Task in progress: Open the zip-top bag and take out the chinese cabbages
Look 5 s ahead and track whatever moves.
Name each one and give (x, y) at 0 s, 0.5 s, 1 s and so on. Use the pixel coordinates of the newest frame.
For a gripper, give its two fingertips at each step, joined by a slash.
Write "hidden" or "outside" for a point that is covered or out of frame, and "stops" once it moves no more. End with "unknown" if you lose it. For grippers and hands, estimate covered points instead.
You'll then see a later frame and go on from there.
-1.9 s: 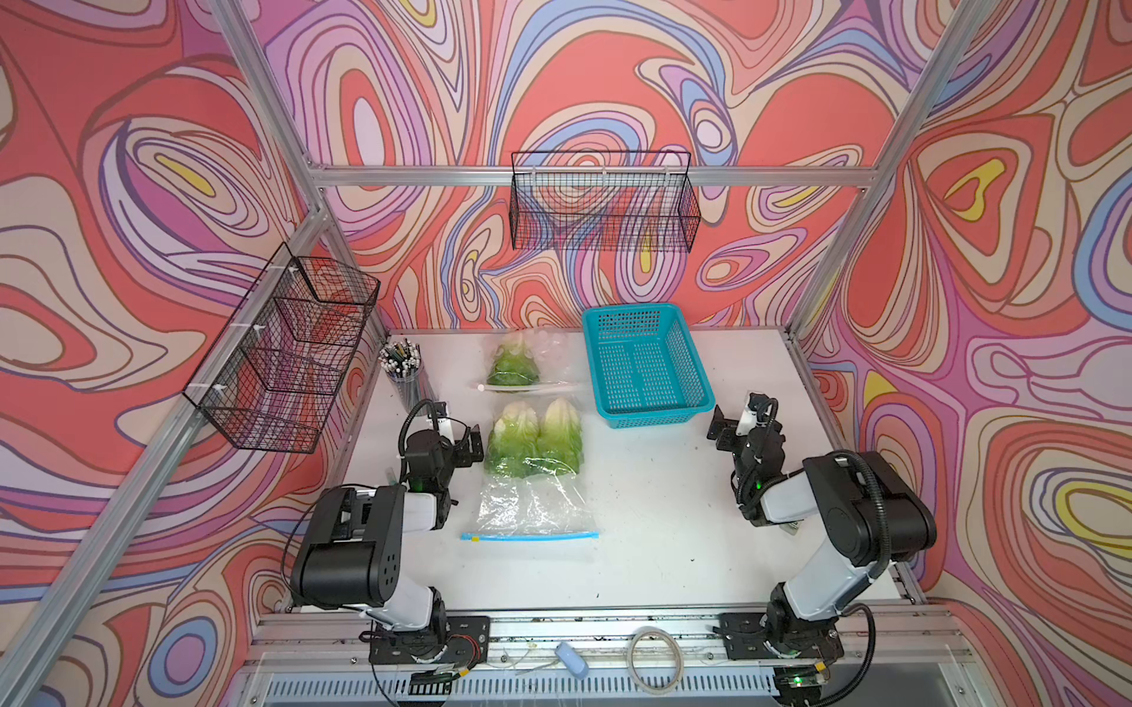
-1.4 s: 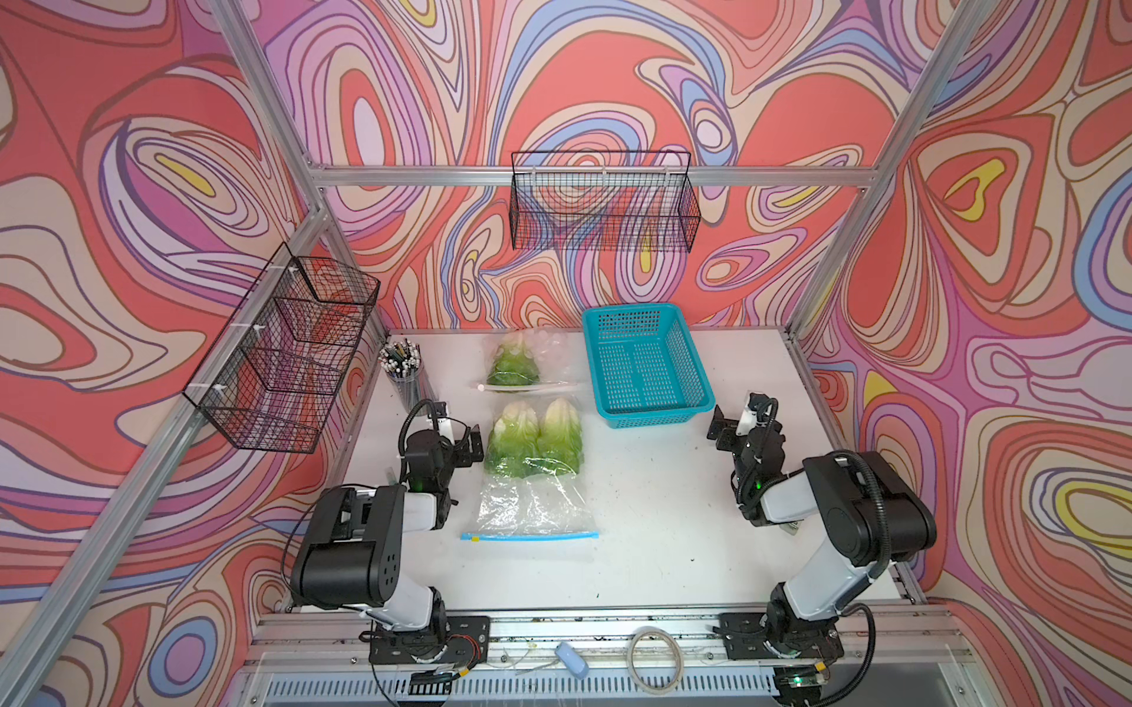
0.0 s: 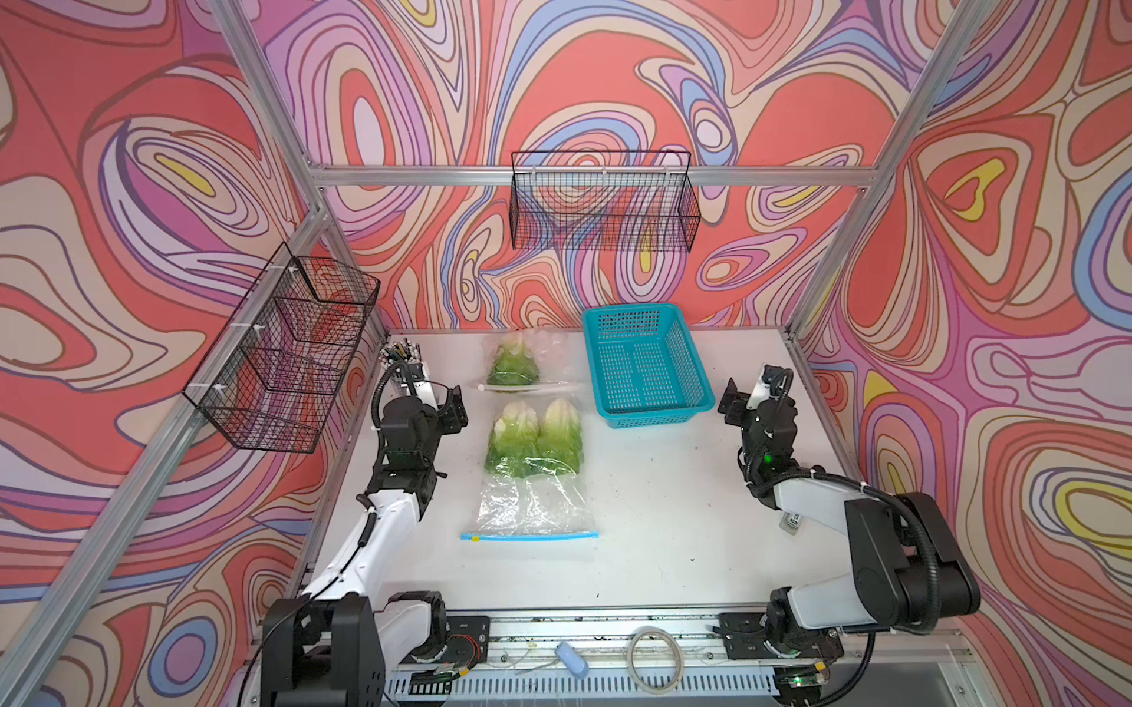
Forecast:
clear zip-top bag with blue seal: (532, 470) (532, 470) (532, 470) (532, 470) (532, 470) (532, 470) (532, 469) (531, 462) (527, 450) (533, 439) (536, 427)
robot's left gripper: (424, 392)/(459, 388) (427, 389)/(459, 385) (443, 430)/(468, 425) (433, 434)/(459, 428) (433, 436)/(459, 429) (434, 437)/(459, 430) (434, 436)/(458, 430) (436, 437)/(458, 431) (433, 426)/(451, 422) (446, 416)/(460, 415) (456, 429)/(470, 432)
robot's right gripper: (730, 381)/(769, 388) (655, 362)/(691, 356) (531, 493)/(555, 457) (520, 554)/(534, 508) (526, 554)/(535, 511) (526, 542)/(533, 507) (525, 525)/(527, 512) (522, 510)/(522, 510) (510, 475)/(510, 475) (524, 447)/(524, 447) (529, 415)/(529, 415)

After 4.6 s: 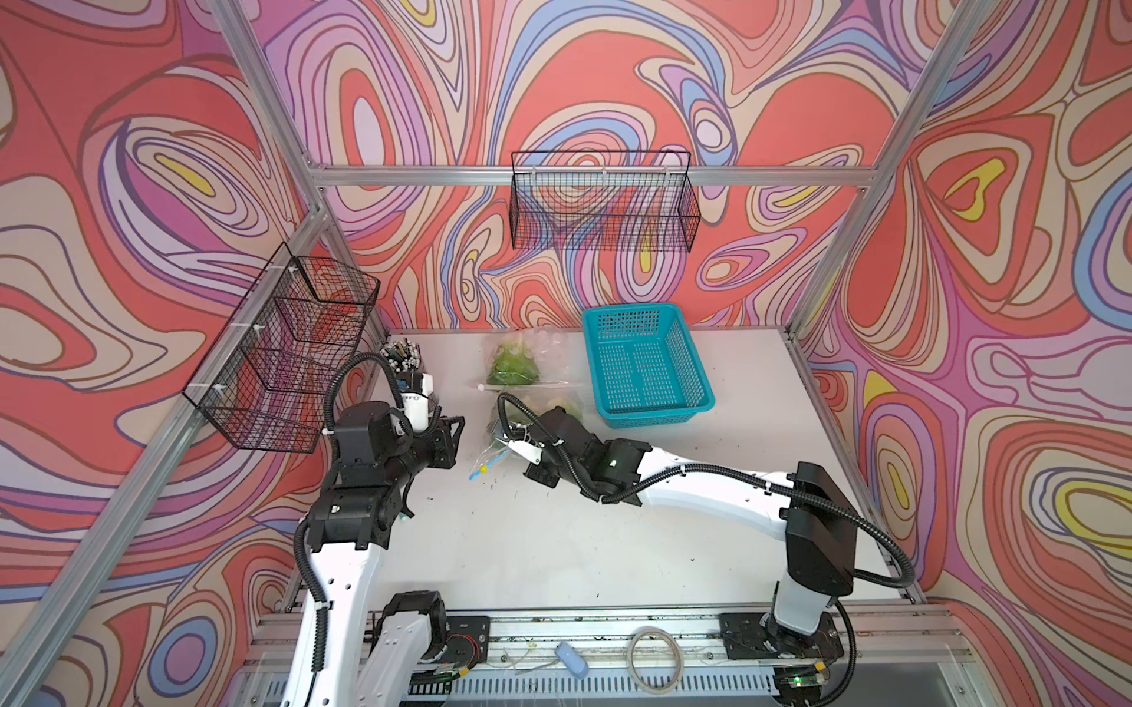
clear zip-top bag with blue seal: (534, 437) (537, 425) (539, 418) (541, 416) (541, 415) (541, 415) (541, 415) (541, 417) (541, 419) (548, 421) (552, 421)
robot's left gripper: (449, 419)/(463, 420) (456, 428)/(471, 431) (467, 422)/(483, 428) (472, 414)/(486, 421) (484, 418)/(499, 426) (487, 418)/(501, 425) (492, 420)/(499, 424) (493, 422)/(496, 423) (494, 422)/(494, 422) (498, 423)/(498, 423) (505, 428)/(505, 428)
robot's right gripper: (524, 443)/(524, 443) (531, 408)/(531, 408) (533, 406)/(533, 406) (535, 399)/(535, 399) (535, 402)/(535, 402) (533, 403)/(533, 403) (534, 403)/(534, 403) (534, 405)/(534, 405) (534, 408)/(534, 408) (530, 419)/(546, 390) (526, 395)/(528, 369)

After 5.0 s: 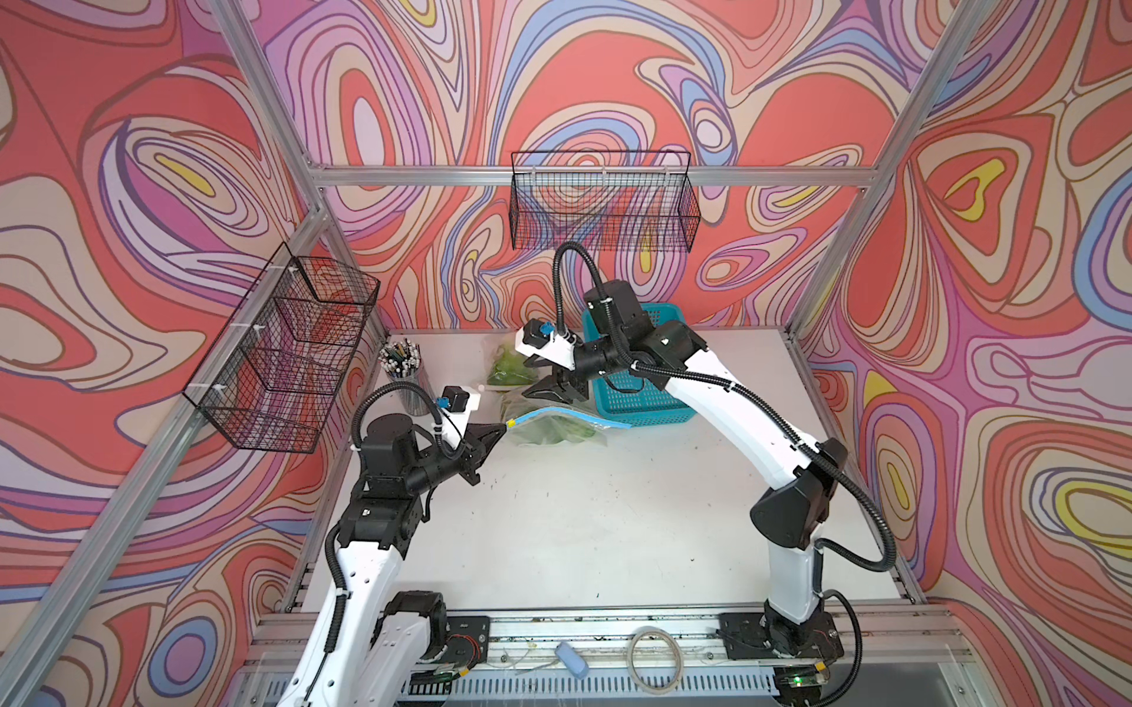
robot's right gripper: (525, 395)/(526, 369) (527, 422)/(524, 402) (524, 424)/(520, 407) (520, 426)/(517, 414) (518, 425)/(515, 418) (514, 426)/(513, 422) (513, 423)/(512, 423) (515, 420)/(515, 419) (528, 411)/(528, 411) (541, 407)/(541, 407) (555, 406)/(555, 406)

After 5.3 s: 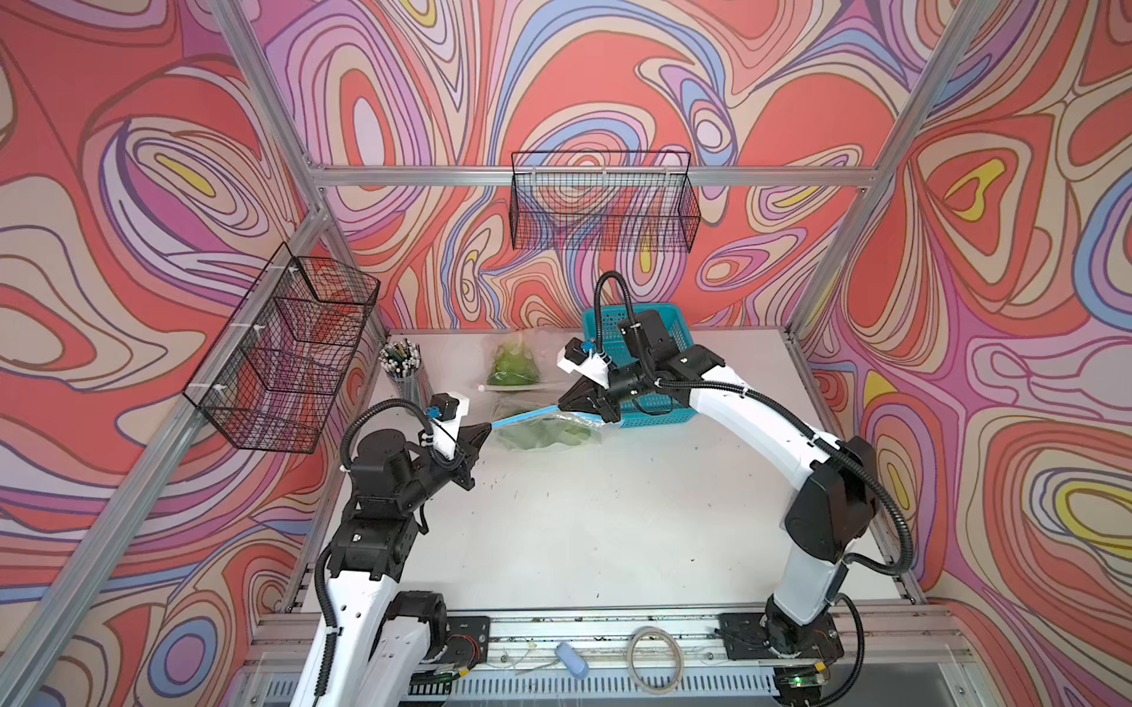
robot's left gripper: (488, 426)/(488, 426) (486, 426)/(486, 426) (481, 425)/(481, 425) (479, 424)/(479, 424) (484, 426)/(484, 426) (497, 429)/(498, 429) (486, 421)/(509, 434) (474, 387)/(506, 407) (521, 392)/(540, 408) (532, 412)/(547, 424) (546, 425)/(547, 425)
robot's right gripper: (562, 406)/(562, 406) (577, 405)/(577, 404) (594, 406)/(594, 406) (608, 404)/(608, 403) (610, 402)/(610, 401) (602, 390)/(602, 389) stops

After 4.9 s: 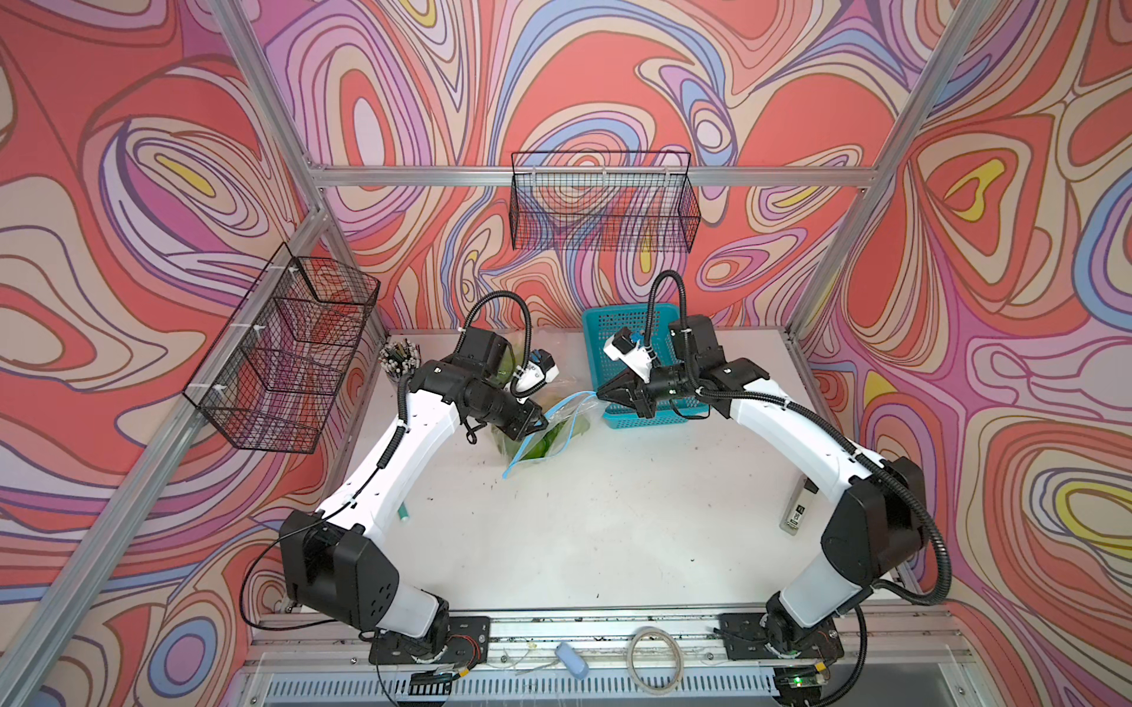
clear zip-top bag with blue seal: (543, 430) (543, 430) (536, 432) (506, 434) (478, 421) (502, 426) (519, 436) stops
chinese cabbage: (522, 435) (522, 435) (518, 438) (489, 449) (459, 440) (479, 451) (497, 457) stops
chinese cabbage: (559, 428) (559, 428) (552, 425) (525, 429) (488, 414) (499, 421) stops
robot's left gripper: (544, 424)/(547, 426) (548, 425)/(548, 425) (538, 413)/(538, 413) (489, 372)/(489, 372) (452, 360)/(452, 360) (521, 392)/(521, 392) (555, 399)/(555, 399) (557, 406)/(579, 400) (500, 377)/(529, 370) (427, 403)/(452, 390) (444, 433)/(464, 416)
robot's right gripper: (599, 394)/(599, 394) (598, 396)/(598, 394) (597, 388)/(614, 359) (609, 367)/(634, 337) (609, 369)/(634, 340) (608, 374)/(631, 346) (588, 401)/(598, 395) (584, 407)/(599, 406) (583, 414)/(595, 416) (576, 419)/(581, 420) (576, 422)/(576, 422)

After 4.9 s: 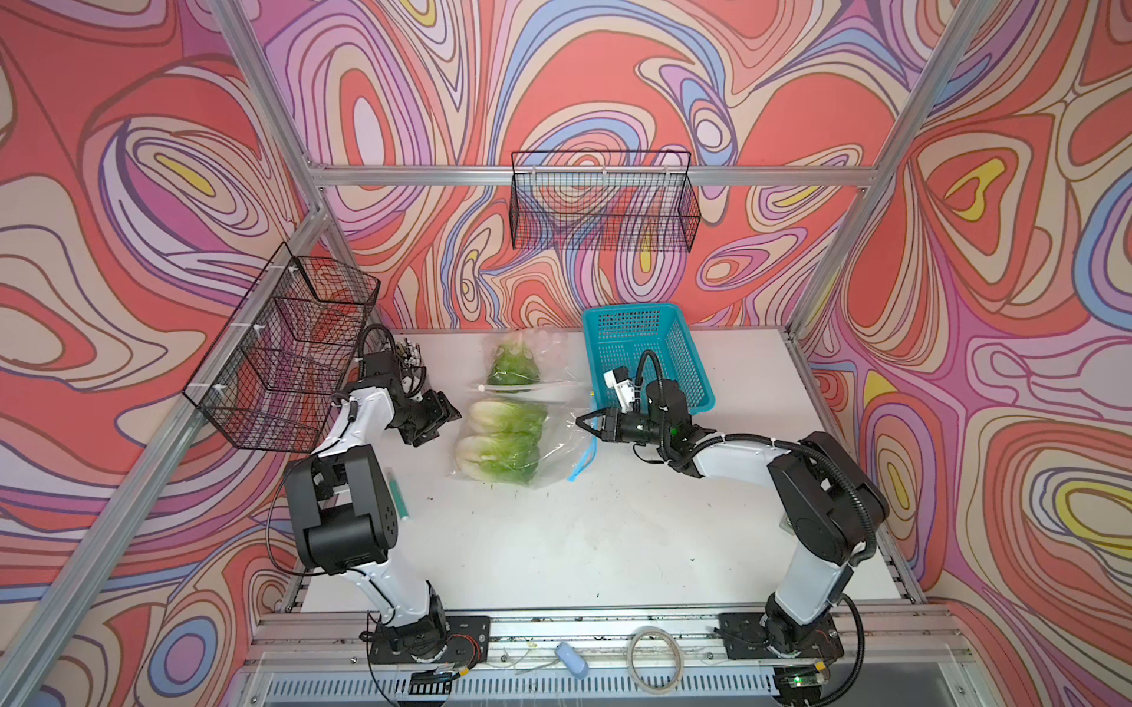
chinese cabbage: (508, 421) (508, 421) (508, 421) (510, 419) (507, 406) (502, 393) (500, 396) (499, 402) (502, 405) (493, 398) (497, 408)
robot's left gripper: (440, 432)/(461, 416) (455, 436)/(472, 418) (470, 427)/(475, 421) (471, 425)/(471, 425) (465, 402)/(465, 402) (460, 384)/(460, 384) (457, 383)/(457, 383) (449, 393)/(449, 393) (446, 400)/(446, 400) (443, 389)/(443, 389) (446, 401)/(446, 401)
robot's right gripper: (576, 421)/(576, 421) (575, 423)/(575, 423) (574, 422)/(574, 422) (574, 422)/(574, 422) (579, 428)/(579, 428) (582, 435)/(582, 435) (581, 437)/(581, 437) (580, 431)/(580, 431) (584, 437)/(584, 437) stops

